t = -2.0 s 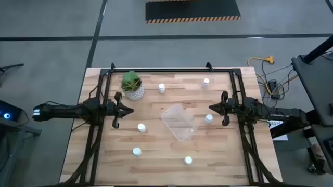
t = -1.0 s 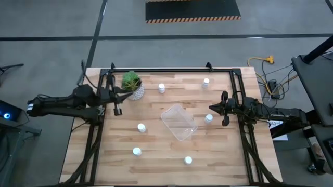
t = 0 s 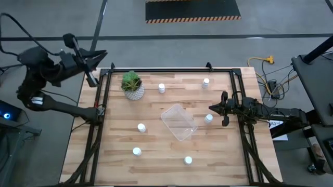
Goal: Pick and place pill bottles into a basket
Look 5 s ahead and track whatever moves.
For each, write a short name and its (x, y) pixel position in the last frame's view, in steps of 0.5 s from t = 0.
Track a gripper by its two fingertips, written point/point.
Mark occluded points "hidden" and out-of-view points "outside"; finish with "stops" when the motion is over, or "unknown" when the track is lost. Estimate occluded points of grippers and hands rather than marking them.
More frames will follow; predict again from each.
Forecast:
robot's left gripper: (118, 52)/(118, 53) (143, 52)/(143, 52) (140, 43)/(140, 43) (148, 53)/(148, 54) (152, 61)/(152, 62) (155, 67)/(155, 68) (157, 73)/(157, 73) (160, 77)/(160, 77) (162, 80)/(162, 80) (165, 82)/(165, 82) (165, 81)/(165, 84)

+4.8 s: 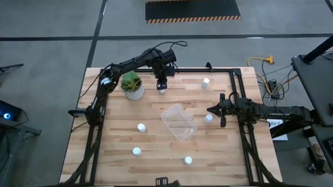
robot's left gripper: (165, 82)/(165, 83) (164, 80)/(165, 86) (161, 75)/(163, 84) (161, 75)/(163, 84) (162, 77)/(164, 85) (161, 76)/(164, 86) (160, 78)/(162, 89) (160, 76)/(163, 87) (162, 76)/(164, 87) (161, 79)/(164, 89) (161, 80)/(163, 89)

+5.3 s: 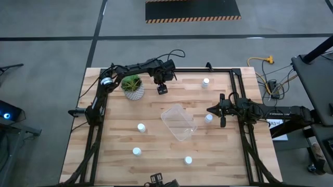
white pill bottle: hidden hidden hidden (175, 98) (178, 109) (177, 112) hidden hidden hidden hidden hidden
robot's left gripper: (162, 81)/(163, 87) (162, 83)/(163, 86) (167, 79)/(168, 83) (176, 94)/(175, 99) (179, 103)/(178, 108) (178, 106)/(177, 111) (174, 109)/(173, 113) (173, 112)/(172, 117) (171, 114)/(169, 119) stops

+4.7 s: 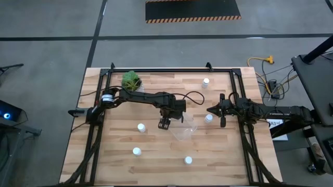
white pill bottle: (142, 128) (142, 128) (142, 128) (142, 128) hidden hidden hidden hidden hidden (163, 122) (171, 124)
robot's left gripper: (170, 114)/(169, 121) (172, 111)/(170, 119) (162, 110)/(161, 119) (151, 117)/(152, 125) (145, 123)/(145, 132) (144, 122)/(144, 131) (145, 123)/(145, 131) (145, 126)/(145, 130) (153, 125)/(152, 129) (163, 114)/(162, 119) (176, 118)/(175, 123)

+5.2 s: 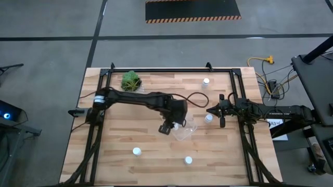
robot's left gripper: (177, 120)/(175, 125) (178, 122)/(176, 126) (178, 122)/(175, 126) (176, 123)/(174, 127) (176, 122)/(173, 129) (178, 121)/(175, 128) (175, 115)/(172, 123) (165, 110)/(162, 120) (156, 112)/(154, 123) (147, 119)/(144, 129) (141, 129)/(137, 138)

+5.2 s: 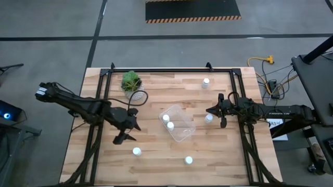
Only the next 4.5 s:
robot's left gripper: (141, 130)/(137, 139) (147, 132)/(144, 141) (142, 132)/(136, 141) (133, 128)/(127, 136) (138, 134)/(132, 142) (143, 141)/(137, 149) (142, 140)/(136, 148) (141, 144)/(135, 151) (143, 148)/(136, 156) (142, 149)/(136, 156)

